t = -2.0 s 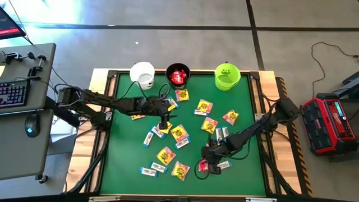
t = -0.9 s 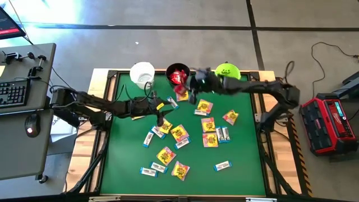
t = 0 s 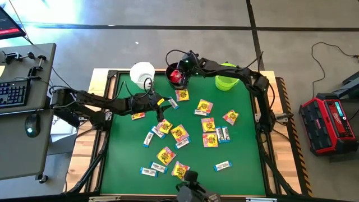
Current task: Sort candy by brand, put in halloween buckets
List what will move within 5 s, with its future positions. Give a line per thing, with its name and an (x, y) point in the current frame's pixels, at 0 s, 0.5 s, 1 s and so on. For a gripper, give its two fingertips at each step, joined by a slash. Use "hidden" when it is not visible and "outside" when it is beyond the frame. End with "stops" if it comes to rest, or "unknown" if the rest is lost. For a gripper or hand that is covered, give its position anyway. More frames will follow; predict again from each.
yellow and pink candy packet: (182, 95) (182, 96) (182, 97) (182, 97) (182, 97) (182, 102) stops
robot's left gripper: (170, 99)/(172, 105) (170, 99)/(172, 105) (169, 99)/(171, 104) (169, 99)/(171, 104) (169, 99)/(171, 105) (169, 100)/(171, 106) (169, 100)/(171, 106) (168, 100)/(170, 106) (168, 100)/(170, 106) (163, 103)/(164, 109) (153, 119)/(153, 122)
robot's right gripper: (180, 73)/(180, 72) (180, 74)/(182, 69) (182, 71)/(182, 71) (186, 66)/(186, 66) (183, 68)/(183, 68) (178, 86)/(178, 86) (181, 96)/(181, 96) (182, 85)/(182, 85) (180, 87)/(180, 87) (181, 102)/(181, 102) (196, 114)/(196, 114)

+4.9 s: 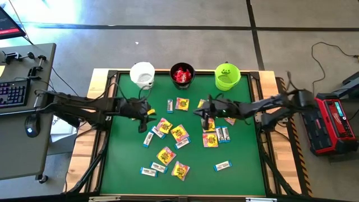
yellow and pink candy packet: (138, 114) (138, 114) (138, 111) (136, 106) (136, 105) hidden hidden (159, 105) (167, 105) (174, 105) (177, 104)
robot's left gripper: (156, 116)/(156, 119) (140, 120)/(141, 123) (137, 114)/(138, 119) (137, 111)/(137, 112) (139, 109)/(139, 110) (135, 105)/(136, 112) (135, 108)/(136, 112) (145, 107)/(145, 107) (165, 111)/(165, 111) (174, 113)/(174, 113) (177, 115)/(177, 115)
robot's right gripper: (193, 112)/(193, 112) (201, 115)/(201, 115) (201, 114)/(201, 114) (201, 114)/(201, 114) (202, 116)/(202, 113) (201, 118)/(203, 111) (201, 118)/(203, 111) (201, 118)/(203, 111) (198, 118)/(199, 112) (187, 116)/(187, 109) (180, 115)/(180, 110)

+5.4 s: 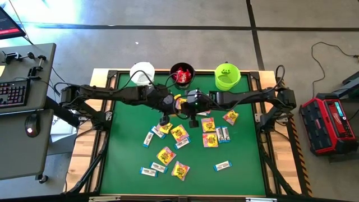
robot's left gripper: (179, 111)/(179, 112) (177, 104)/(178, 110) (178, 102)/(179, 108) (173, 101)/(174, 107) (170, 101)/(172, 107) (170, 101)/(172, 107) (170, 102)/(172, 108) (170, 102)/(172, 108) (170, 102)/(171, 108) (169, 103)/(170, 109) (168, 105)/(169, 110)
robot's right gripper: (180, 113)/(180, 112) (192, 100)/(192, 100) (219, 72)/(219, 72) (225, 71)/(225, 71) (226, 75)/(226, 74) (220, 78)/(224, 72) (212, 94)/(214, 88) (204, 109)/(207, 103) (207, 109)/(210, 102) (209, 111)/(210, 104) (210, 113)/(210, 106)

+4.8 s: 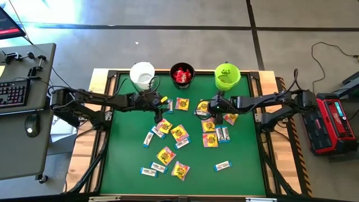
yellow and pink candy packet: (205, 106) (205, 106) (205, 106) (204, 105) (202, 104) (208, 97) (217, 89) (227, 85) (229, 80) (227, 76) (226, 76)
robot's right gripper: (210, 112)/(210, 104) (210, 115)/(209, 107) (209, 115)/(207, 108) (208, 112)/(208, 112) (206, 108)/(206, 108) (211, 99)/(211, 99) (225, 89)/(225, 89) (237, 79)/(237, 79) (235, 72)/(235, 72) (232, 67)/(232, 67) (228, 70)/(228, 70)

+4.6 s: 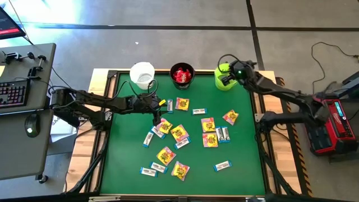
robot's right gripper: (230, 68)/(230, 68) (227, 70)/(227, 70) (224, 70)/(229, 67) (221, 73)/(222, 72) (214, 89)/(214, 89) (210, 102)/(210, 102) (215, 111)/(216, 111) (224, 116)/(229, 112) (227, 118)/(233, 114) (224, 115)/(225, 114) (222, 110)/(223, 110)

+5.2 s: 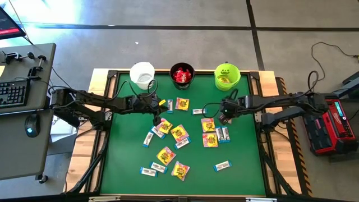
yellow and pink candy packet: (227, 117) (226, 116) (225, 114) (224, 98) (223, 83) (223, 75) (224, 77) hidden hidden (225, 79) (225, 79)
robot's left gripper: (168, 109)/(169, 110) (168, 109)/(169, 110) (168, 109)/(169, 110) (168, 109)/(169, 110) (168, 109)/(169, 109) (168, 108)/(169, 109) (168, 107)/(168, 108) (168, 108)/(168, 109) (168, 110)/(168, 113) (166, 128)/(165, 133) (166, 128)/(165, 134)
robot's right gripper: (224, 114)/(226, 112) (229, 115)/(234, 115) (226, 113)/(228, 113) (222, 106)/(222, 106) (222, 87)/(222, 87) (232, 72)/(232, 72) (230, 76)/(232, 75) (218, 82)/(222, 78) (201, 109)/(202, 104) (199, 112)/(200, 107) (199, 112)/(200, 107)

